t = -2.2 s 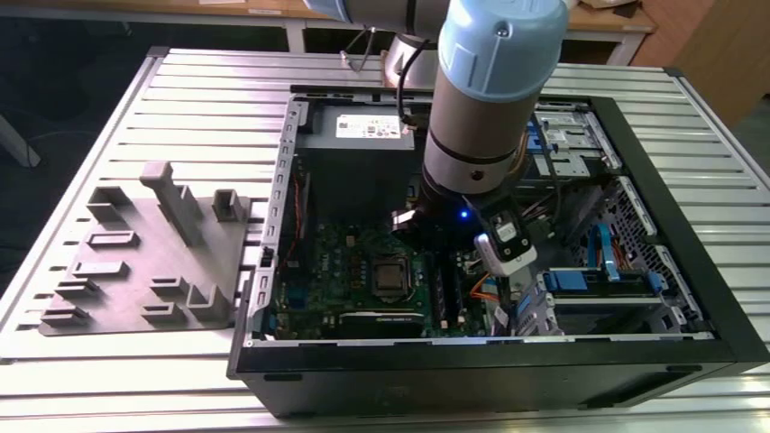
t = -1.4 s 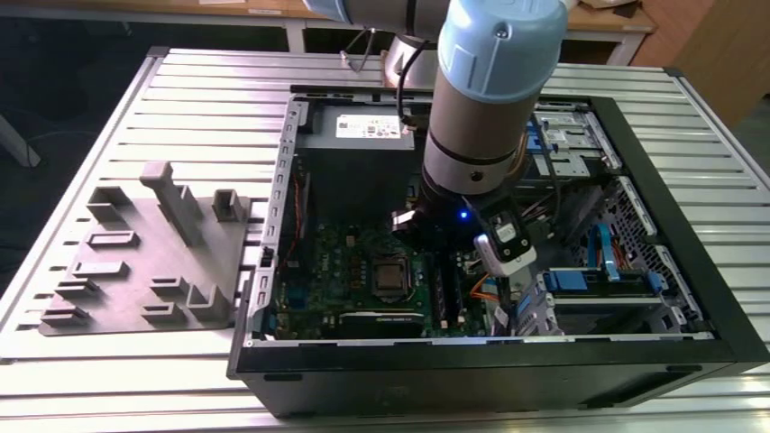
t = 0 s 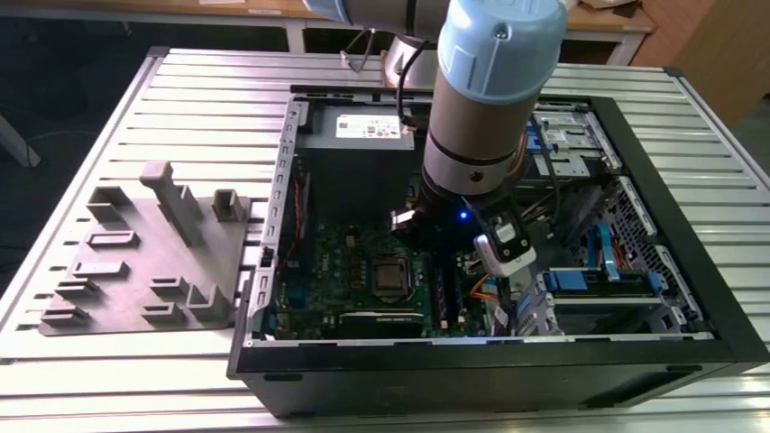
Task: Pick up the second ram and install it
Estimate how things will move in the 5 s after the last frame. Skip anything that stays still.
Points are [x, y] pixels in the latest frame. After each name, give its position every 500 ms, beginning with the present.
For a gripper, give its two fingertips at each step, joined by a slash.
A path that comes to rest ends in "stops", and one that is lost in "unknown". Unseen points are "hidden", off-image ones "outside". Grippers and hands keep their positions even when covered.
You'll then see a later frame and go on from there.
gripper: [442, 261]/[437, 260] [442, 260]/[437, 260] [445, 254]/[439, 254] [447, 248]/[441, 248] [447, 248]/[442, 248] [445, 248]/[443, 248] [444, 248]/[444, 248] [444, 248]/[444, 248] [444, 248]/[444, 248] [444, 246]/[444, 246] [442, 239]/[442, 239]

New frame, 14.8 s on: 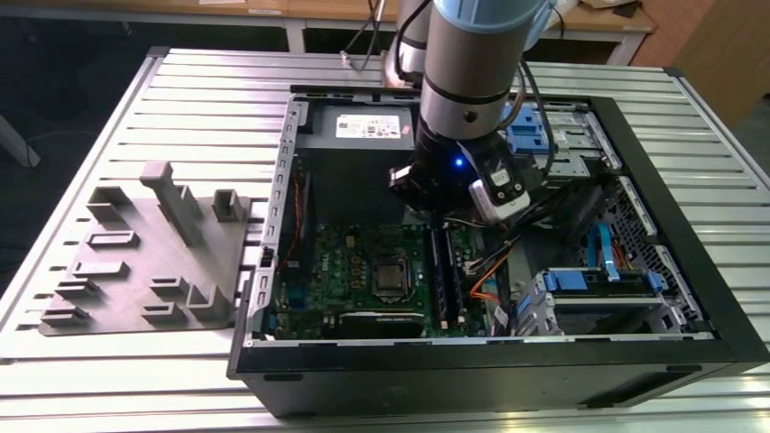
gripper: [438, 223]/[438, 223] [438, 228]/[438, 228] [439, 235]/[439, 235] [440, 242]/[440, 242] [441, 249]/[441, 249] [442, 257]/[442, 257] [444, 265]/[444, 265] [445, 272]/[445, 272] [446, 279]/[446, 279] [446, 285]/[446, 285] [446, 288]/[446, 288]

